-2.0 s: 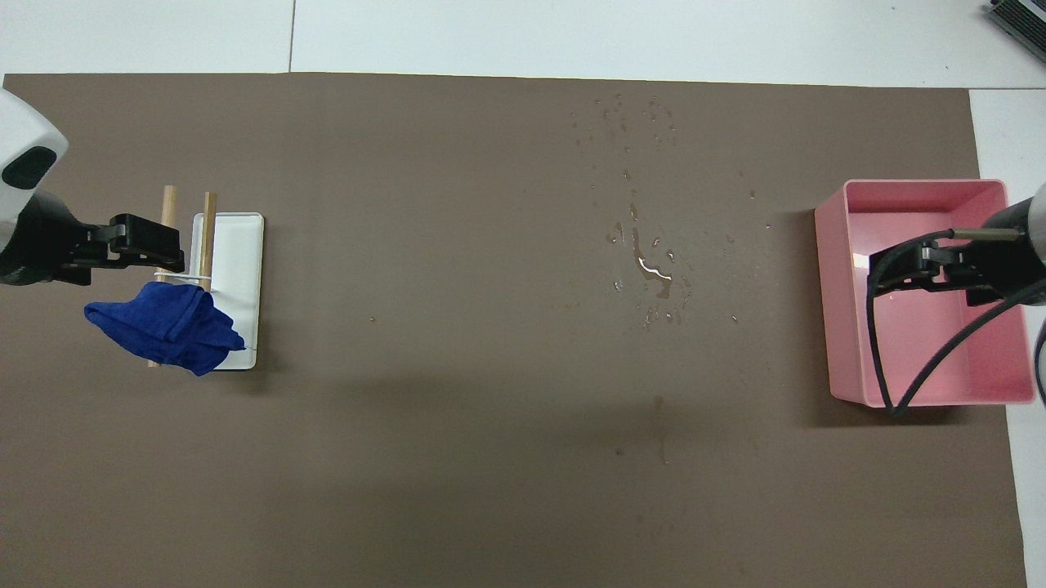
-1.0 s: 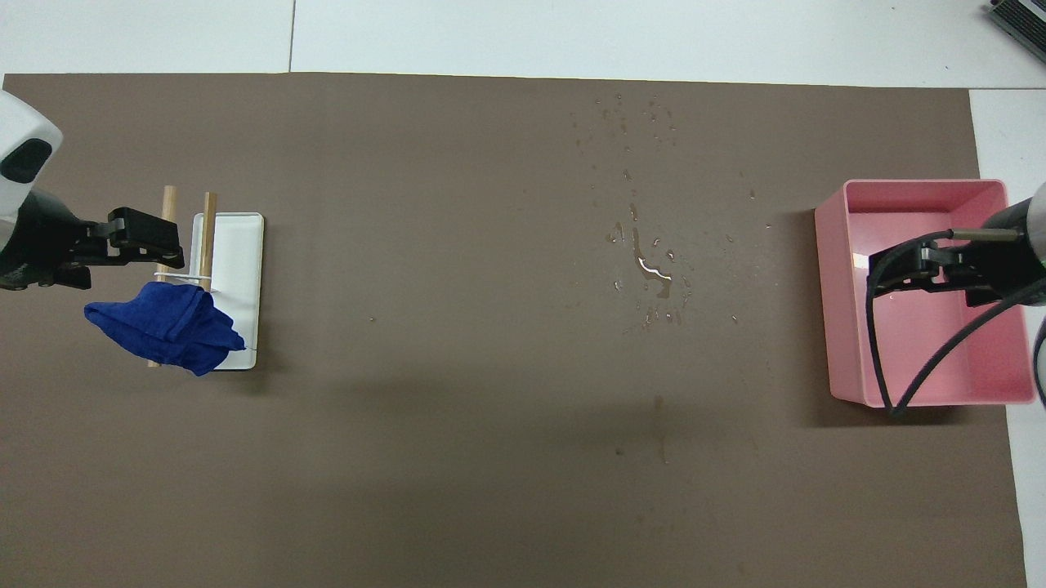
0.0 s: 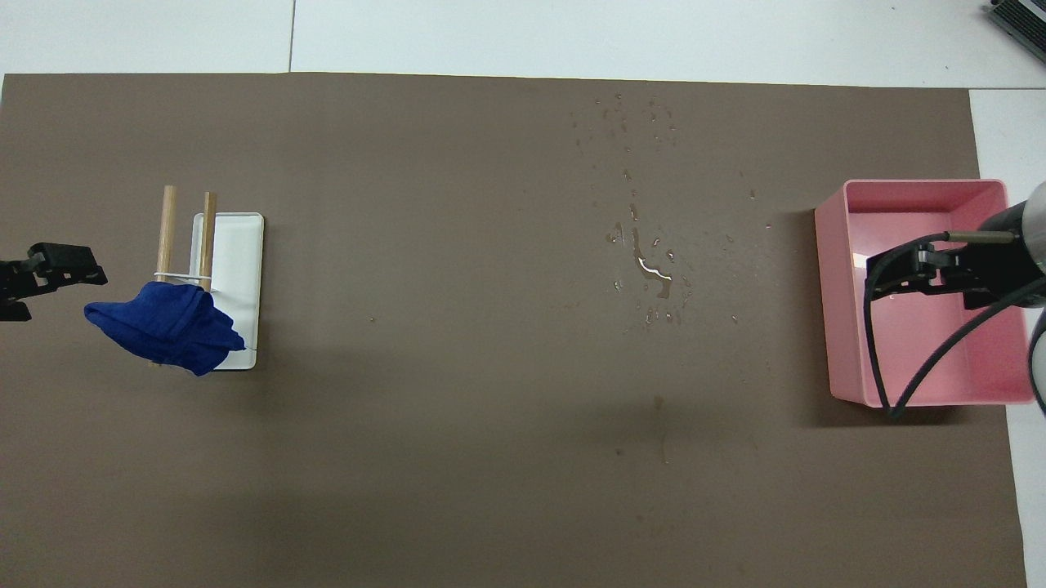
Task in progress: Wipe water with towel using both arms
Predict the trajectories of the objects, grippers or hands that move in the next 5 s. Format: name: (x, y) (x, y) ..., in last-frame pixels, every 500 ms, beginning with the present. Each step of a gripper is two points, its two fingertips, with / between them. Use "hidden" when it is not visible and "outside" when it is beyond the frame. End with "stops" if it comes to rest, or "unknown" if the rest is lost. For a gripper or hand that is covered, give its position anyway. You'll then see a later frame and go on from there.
blue towel: (168, 327) (168, 327) (168, 327) (173, 326) (180, 291) (258, 256) (401, 227) (552, 239) (573, 235) (572, 225) (587, 213)
robot's left gripper: (94, 272)/(22, 306) (117, 275)/(54, 315) (141, 276)/(92, 314) (122, 297)/(113, 304) (90, 275)/(81, 283) (209, 222)/(203, 234) (352, 207)/(350, 221) (502, 224)/(503, 239) (525, 213)/(528, 229) (527, 212)/(529, 227) (515, 195)/(516, 270)
robot's right gripper: (966, 299)/(873, 290) (966, 299)/(873, 291) (967, 299)/(874, 291) (966, 300)/(873, 291) (967, 300)/(874, 290) (890, 300)/(812, 256) (739, 288)/(696, 211) (621, 280)/(602, 193) (593, 271)/(579, 194) (590, 229)/(587, 209) (602, 222)/(599, 205)

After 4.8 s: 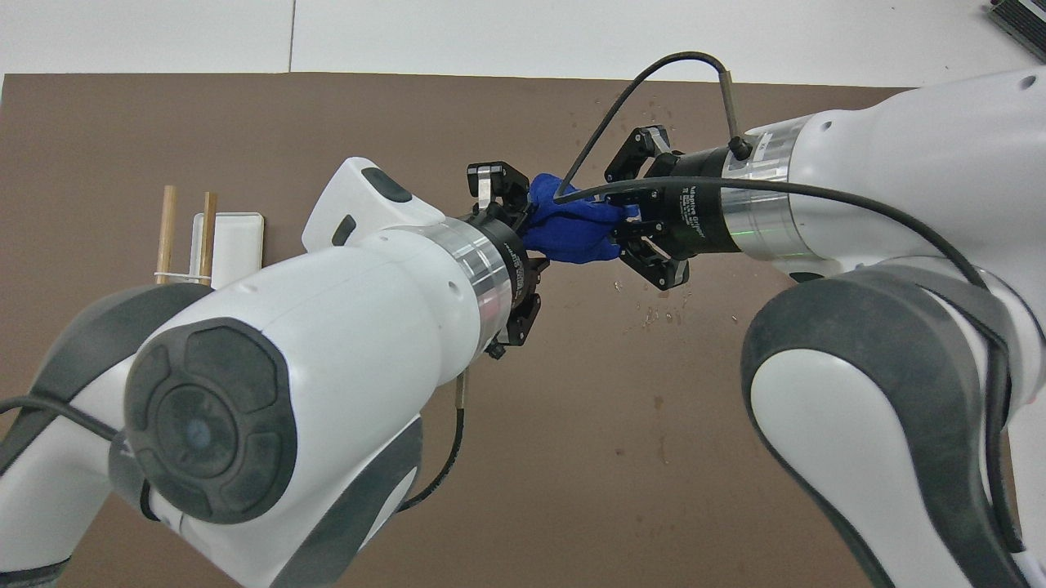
blue towel: (572, 224) (612, 194) (630, 174) (624, 183) (624, 206) (629, 234) (643, 294) (667, 362) (728, 355) (824, 339) (920, 331)
robot's left gripper: (534, 204)/(539, 251) (403, 207)/(376, 295) (195, 230)/(133, 299) (83, 289)/outside (63, 314)/outside (85, 293)/outside (98, 274)/(9, 299) (136, 265)/(49, 291) (129, 268)/(39, 292) (119, 287)/(23, 300) (129, 293)/(32, 303)
robot's right gripper: (594, 225)/(591, 208) (640, 199)/(636, 183) (652, 154)/(649, 141) (642, 170)/(639, 161) (643, 200)/(638, 191) (646, 230)/(641, 221) (663, 290)/(657, 282) (687, 363)/(680, 355) (715, 368)/(707, 359) (855, 319)/(845, 309) (956, 315)/(945, 308)

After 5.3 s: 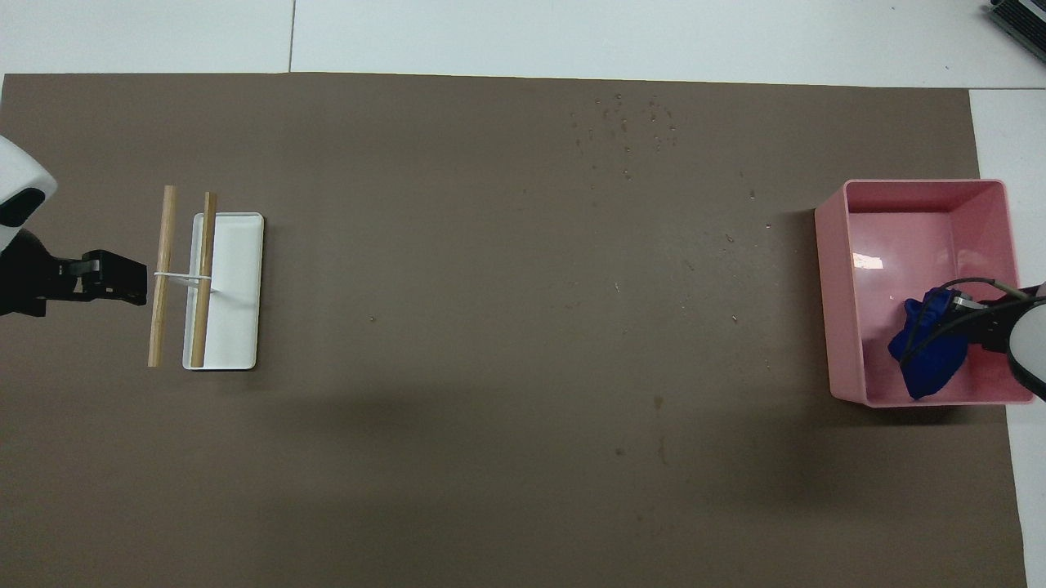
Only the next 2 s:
robot's left gripper: (137, 291)/(42, 303) (149, 278)/(57, 296) stops
robot's right gripper: (946, 335)/(935, 329) (967, 342)/(927, 323) (979, 317)/(907, 302) (965, 292)/(875, 282) (984, 282)/(888, 269)

